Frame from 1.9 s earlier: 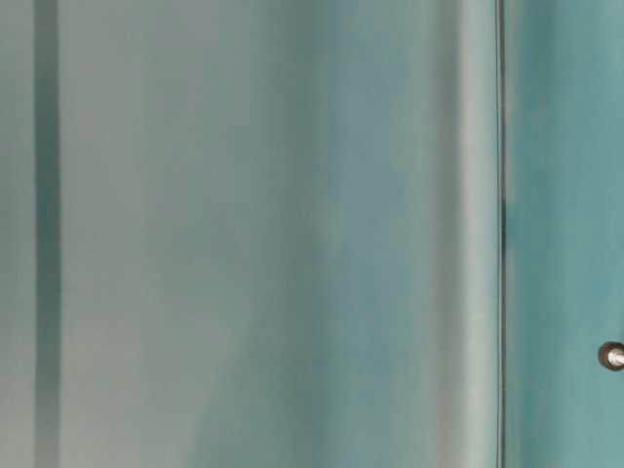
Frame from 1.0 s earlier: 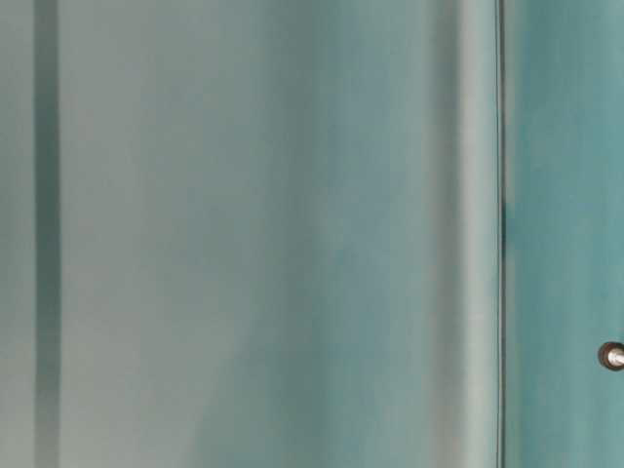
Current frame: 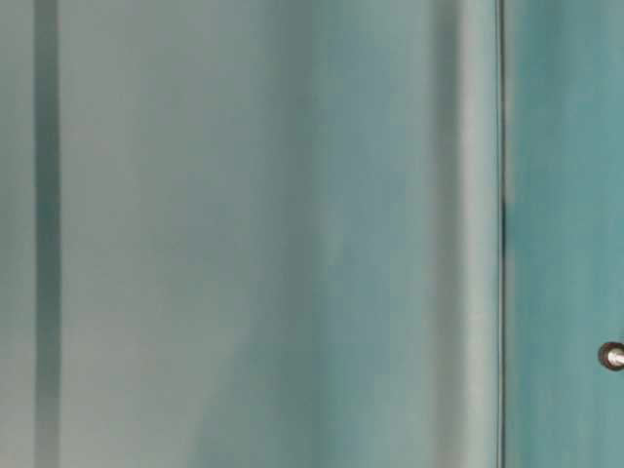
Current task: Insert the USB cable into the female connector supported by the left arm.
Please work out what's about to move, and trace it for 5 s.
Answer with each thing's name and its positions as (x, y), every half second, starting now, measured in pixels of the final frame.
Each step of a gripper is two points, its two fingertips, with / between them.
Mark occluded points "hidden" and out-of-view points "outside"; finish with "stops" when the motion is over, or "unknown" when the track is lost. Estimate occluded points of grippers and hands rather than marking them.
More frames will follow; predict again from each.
black USB cable: hidden hidden hidden hidden hidden hidden (620, 88) (621, 115) hidden hidden hidden
right gripper: outside outside outside outside outside outside (621, 95)/(622, 74) (622, 127)/(622, 107) outside outside outside
left gripper: outside outside outside outside outside outside outside (609, 446)/(622, 466) (609, 437)/(622, 466) (606, 423)/(622, 466) (601, 415)/(622, 460)

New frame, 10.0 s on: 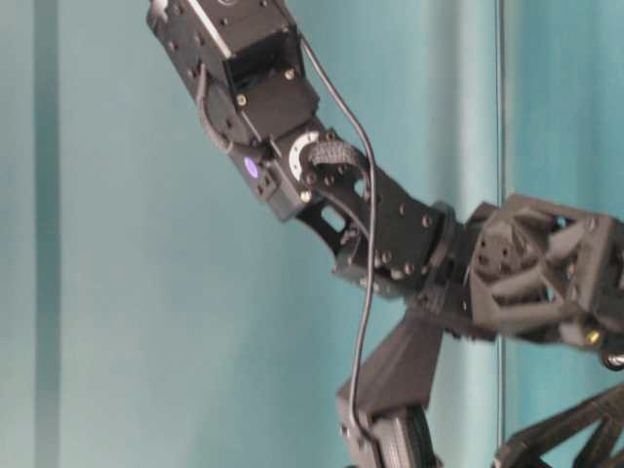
right gripper: outside outside (495, 163)/(527, 151) (447, 81)/(466, 69) (415, 21)/(427, 15) (402, 2)/(411, 0) outside outside outside outside outside

